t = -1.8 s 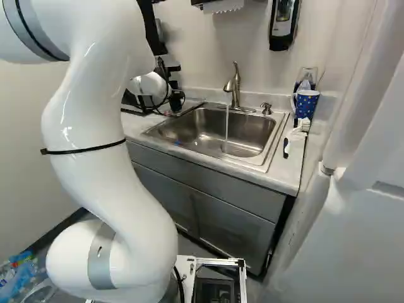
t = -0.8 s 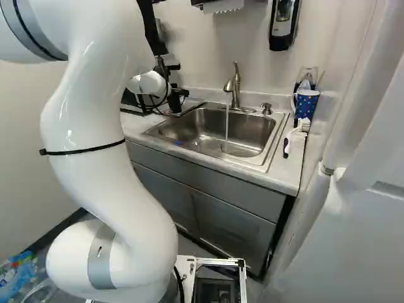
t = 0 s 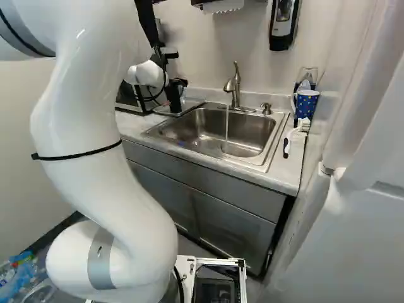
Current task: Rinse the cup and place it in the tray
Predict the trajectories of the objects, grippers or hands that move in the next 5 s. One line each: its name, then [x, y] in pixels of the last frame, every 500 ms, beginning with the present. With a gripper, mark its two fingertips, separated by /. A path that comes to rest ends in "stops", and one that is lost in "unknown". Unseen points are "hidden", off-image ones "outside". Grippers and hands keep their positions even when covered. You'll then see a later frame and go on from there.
robot gripper: [159, 84]/[186, 85] [158, 76]/[185, 78] [163, 69]/[190, 71] [172, 69]/[199, 71] [182, 69]/[208, 70] [190, 66]/[216, 67] [195, 59]/[222, 60] [199, 57]/[226, 58] [203, 55]/[230, 55] [206, 54]/[233, 55] [208, 56]/[235, 57]

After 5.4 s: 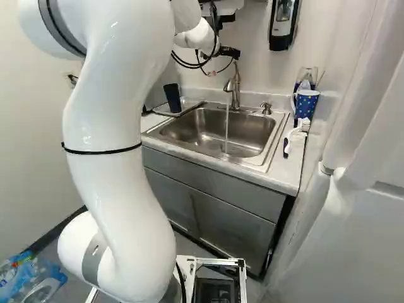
robot gripper: [210, 58]/[236, 59] [209, 59]/[236, 61] [209, 61]/[235, 62] [208, 62]/[234, 63] [207, 65]/[233, 65] [202, 67]/[229, 67] [196, 69]/[224, 69] [189, 71]/[218, 71] [186, 79]/[216, 80] [186, 91]/[217, 93] [187, 104]/[219, 106]

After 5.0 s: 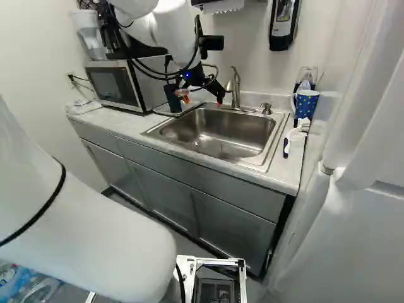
metal faucet handle: [236, 74] [236, 74] [237, 74] [243, 72] [250, 71] [258, 69] [256, 68] [246, 67] stops

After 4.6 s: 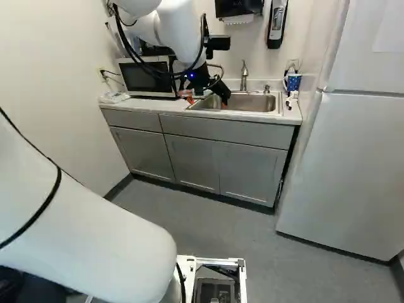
robot gripper: [192, 105]/[224, 107] [192, 105]/[224, 107] [191, 106]/[224, 109] [189, 109]/[223, 113] [186, 115]/[220, 118] [182, 121]/[217, 124] [177, 128]/[213, 131] [172, 134]/[208, 137] [169, 139]/[205, 143] [166, 141]/[202, 145] [165, 141]/[201, 145]

